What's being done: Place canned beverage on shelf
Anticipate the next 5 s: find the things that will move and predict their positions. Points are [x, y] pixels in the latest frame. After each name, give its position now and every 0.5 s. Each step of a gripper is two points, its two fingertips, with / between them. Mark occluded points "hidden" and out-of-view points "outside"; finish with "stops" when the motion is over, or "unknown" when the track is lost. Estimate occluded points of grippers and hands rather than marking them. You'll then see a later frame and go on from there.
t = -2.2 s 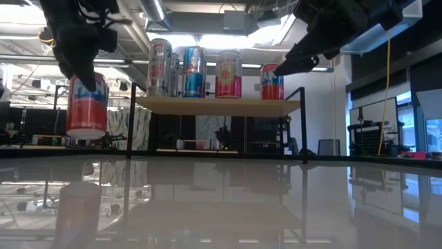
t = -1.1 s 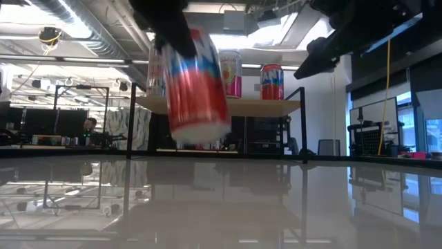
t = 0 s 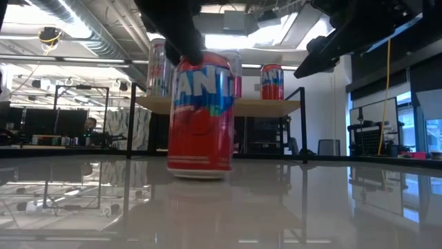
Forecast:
red strawberry Fanta can: [202, 116] [199, 116] [205, 117] [218, 118] [218, 119] [226, 108] [264, 54] [285, 22] [280, 51] [278, 66] [277, 74]
robot's left gripper: [207, 94]/[201, 75] [174, 62]/[164, 46] [165, 118]/[156, 118] [186, 113]/[190, 107] stops
robot's right gripper: [317, 60]/[295, 77] [303, 62]/[282, 82] [248, 50]/[230, 72] [217, 62]/[208, 82] [211, 74]/[204, 91] [206, 81]/[201, 92] [258, 12]/[248, 28] outside/[280, 4] [273, 29]/[270, 37] [269, 49]/[266, 56] [267, 57]/[267, 62]

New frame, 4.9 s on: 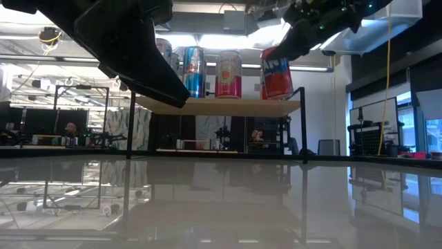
robot's left gripper: [186, 110]/[190, 106] [186, 110]/[190, 106] [186, 110]/[190, 106] [187, 110]/[190, 104] [208, 88]/[212, 72] [191, 75]/[190, 74] [161, 98]/[161, 98] [129, 99]/[129, 99] [122, 96]/[122, 96] [122, 92]/[122, 92] [119, 84]/[118, 84]
robot's right gripper: [267, 56]/[266, 61] [267, 58]/[267, 63] [268, 59]/[269, 64] [271, 41]/[271, 47] [285, 13]/[285, 28] [298, 41]/[296, 43] [314, 49]/[313, 50] [323, 51]/[322, 52] [337, 56]/[336, 57] [356, 57]/[354, 57] [371, 56]/[369, 57]

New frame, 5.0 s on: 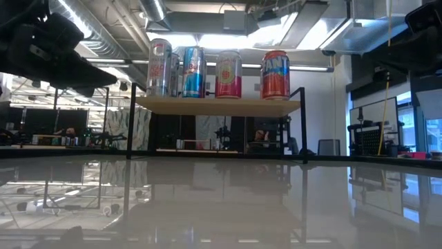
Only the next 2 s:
robot's left gripper: [119, 84]/[118, 84] [120, 73]/[120, 73] stops

